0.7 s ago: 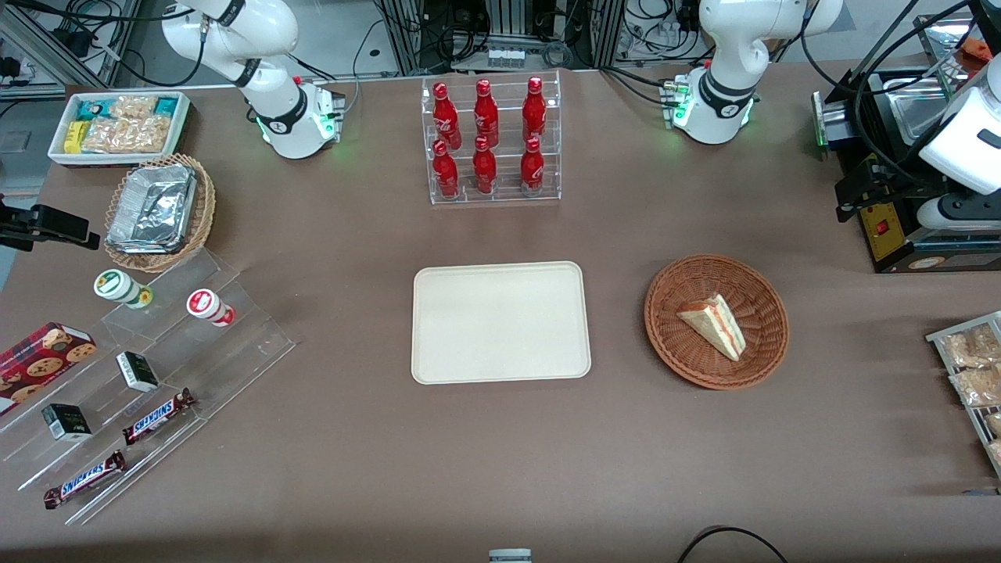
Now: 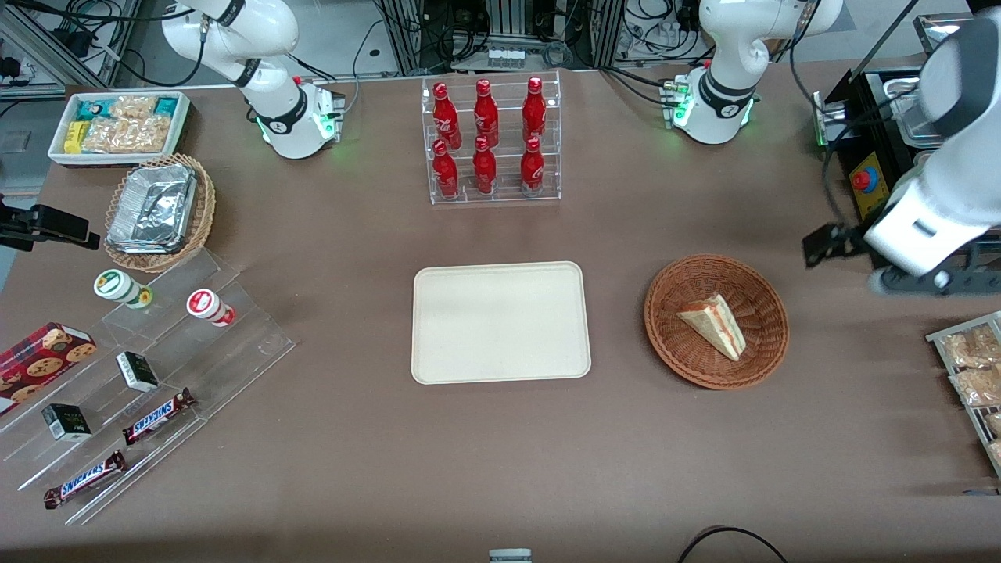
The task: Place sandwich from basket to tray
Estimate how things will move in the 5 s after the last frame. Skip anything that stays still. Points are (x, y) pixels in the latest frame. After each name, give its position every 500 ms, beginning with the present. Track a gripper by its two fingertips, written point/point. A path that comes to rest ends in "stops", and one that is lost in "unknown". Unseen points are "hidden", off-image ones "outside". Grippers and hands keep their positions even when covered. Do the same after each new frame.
triangular sandwich: (713, 325) (713, 325) (713, 325) (713, 325) (713, 325) (714, 326) (691, 326) (604, 324) (539, 319) (511, 319) (504, 315)
gripper: (811, 261)/(874, 262) (740, 310)/(790, 299) (715, 316)/(755, 295) (706, 314)/(742, 292) (693, 322)/(727, 301) (702, 319)/(715, 311) (697, 305)/(704, 302) (586, 301)/(594, 299) (522, 290)/(530, 289) (505, 300)/(512, 301) (500, 292)/(508, 293)

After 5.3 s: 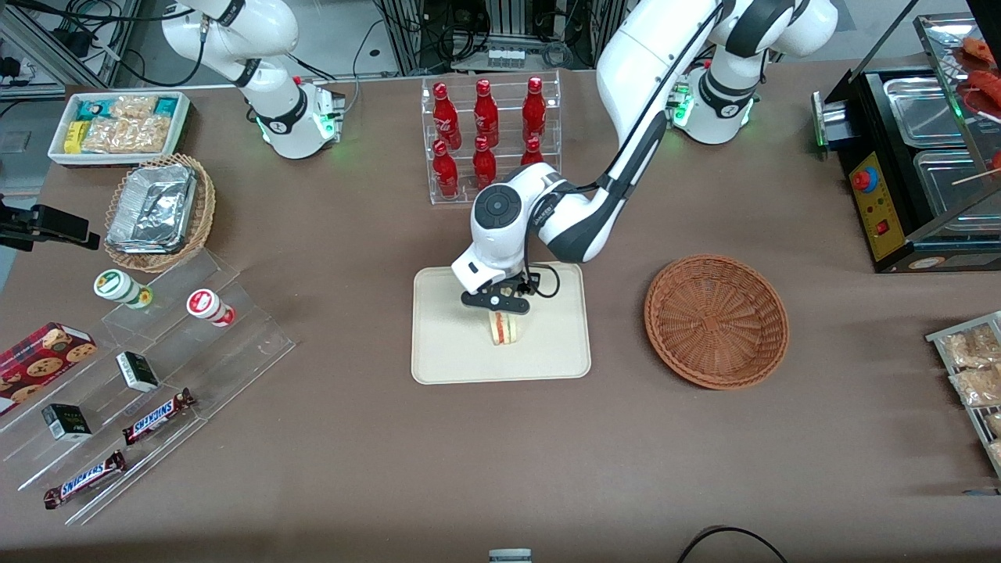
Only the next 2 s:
gripper: (492, 292)/(519, 296) (512, 289)/(559, 290) (638, 275)/(692, 275) (760, 224)/(821, 225) (821, 223)/(883, 224)

